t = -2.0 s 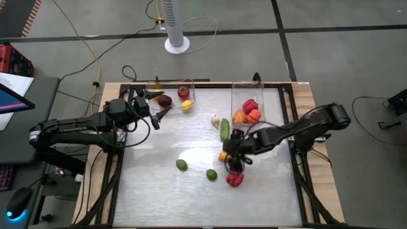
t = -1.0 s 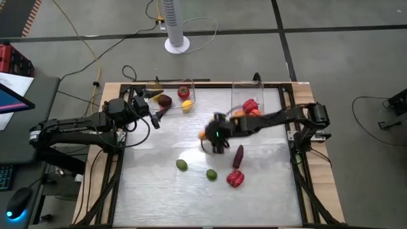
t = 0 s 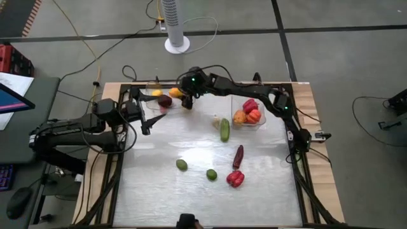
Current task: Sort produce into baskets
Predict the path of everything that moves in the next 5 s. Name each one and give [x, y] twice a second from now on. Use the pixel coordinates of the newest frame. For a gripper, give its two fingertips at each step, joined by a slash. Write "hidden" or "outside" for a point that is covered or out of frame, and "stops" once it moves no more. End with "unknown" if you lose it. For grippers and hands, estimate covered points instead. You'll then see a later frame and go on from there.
orange mango: [176, 93] [176, 101] stops
white garlic bulb: [216, 122] [216, 122] [216, 122] hidden hidden hidden hidden hidden [247, 111] stops
robot's right gripper: [177, 98]/[180, 88] [203, 113]/[207, 101] [215, 122]/[220, 111] [214, 124]/[218, 115] [214, 120]/[216, 115] [229, 104]/[232, 98] [239, 111]/[247, 101] [223, 133]/[223, 119] [234, 131]/[225, 122] [228, 134]/[219, 127] [223, 136]/[216, 130]

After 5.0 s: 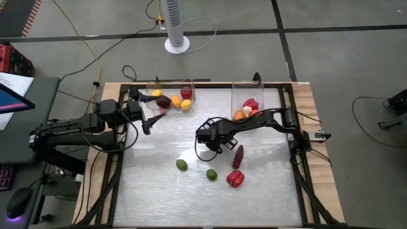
robot's right gripper: [223, 136]/[216, 130] [213, 129]/[208, 123] [225, 113]/[224, 104] [235, 108]/[237, 100] [242, 99]/[245, 92] [242, 96]/[247, 89] [235, 110]/[241, 99] [235, 160]/[235, 146] [246, 159]/[240, 148] [241, 159]/[235, 150] [237, 147]/[235, 142]

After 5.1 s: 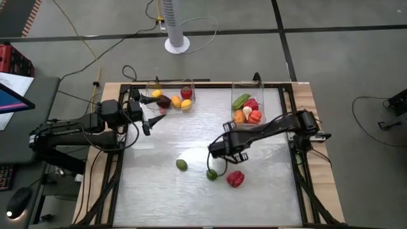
white garlic bulb: [247, 111] hidden hidden [255, 106] [255, 106] [255, 106] [255, 106] hidden [255, 106] hidden hidden
green lime: [212, 174] [212, 174] [212, 174] [212, 174] hidden hidden hidden [187, 104] [185, 103] [177, 107] [175, 109]
red bell pepper: [251, 106] hidden hidden [251, 97] [251, 97] [251, 97] [251, 97] [251, 97] [251, 97] hidden [251, 97]
robot's left gripper: [161, 99]/[165, 114] [161, 99]/[165, 114] [161, 99]/[165, 114] [161, 99]/[165, 114] [161, 99]/[165, 114] [161, 100]/[165, 114] [157, 94]/[164, 107] [158, 95]/[164, 109] [172, 118]/[174, 133] [184, 151]/[182, 165] [188, 162]/[186, 174]
robot's right gripper: [237, 142]/[235, 136] [249, 108]/[253, 99] [230, 136]/[233, 123] [211, 178]/[209, 163] [211, 182]/[208, 167] [213, 174]/[211, 164] [198, 143]/[198, 133] [185, 98]/[187, 89] [188, 99]/[190, 86] [210, 105]/[213, 91] [231, 114]/[236, 101]

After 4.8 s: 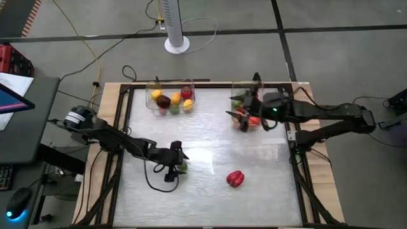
oval green lime: [182, 165] [182, 157] [183, 136] [174, 97] hidden [179, 102] stops
red bell pepper: [235, 179] [235, 179] [235, 179] [235, 179] [235, 179] [235, 179] [235, 179] [235, 179] [236, 178] [238, 175] [242, 150]
robot's left gripper: [189, 159]/[187, 172] [187, 162]/[186, 169] [188, 135]/[189, 141] [175, 93]/[181, 98] [191, 106]/[197, 118] [215, 148]/[215, 163] [211, 151]/[211, 167] [197, 138]/[200, 153] [195, 138]/[198, 154] [194, 139]/[196, 155] [193, 135]/[196, 150]
robot's right gripper: [226, 111]/[230, 97] [233, 113]/[238, 100] [234, 113]/[239, 100] [234, 113]/[239, 99] [237, 110]/[242, 97] [242, 127]/[243, 113] [242, 176]/[238, 162] [237, 187]/[230, 170] [240, 189]/[232, 172] [241, 187]/[232, 174] [241, 148]/[239, 134]

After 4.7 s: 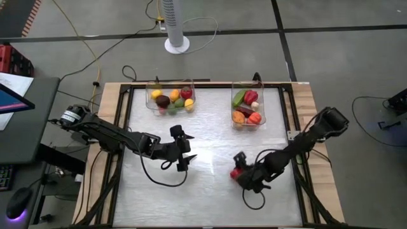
red bell pepper: [238, 174] [244, 134] [249, 103] [250, 103] [251, 104] [248, 106] stops
robot's left gripper: [194, 138]/[197, 153] [189, 129]/[192, 145] [180, 125]/[184, 140] [168, 122]/[172, 136] [168, 124]/[171, 139] [177, 120]/[181, 133] [181, 120]/[184, 135] [179, 121]/[181, 136] [166, 120]/[170, 134] [161, 122]/[165, 134] [161, 125]/[164, 138]
robot's right gripper: [241, 180]/[234, 169] [243, 122]/[246, 108] [248, 110]/[255, 95] [249, 113]/[256, 101] [246, 113]/[254, 103] [242, 110]/[250, 99] [244, 113]/[252, 101] [247, 111]/[255, 98] [255, 112]/[262, 102] [257, 115]/[263, 106] [255, 116]/[261, 106]

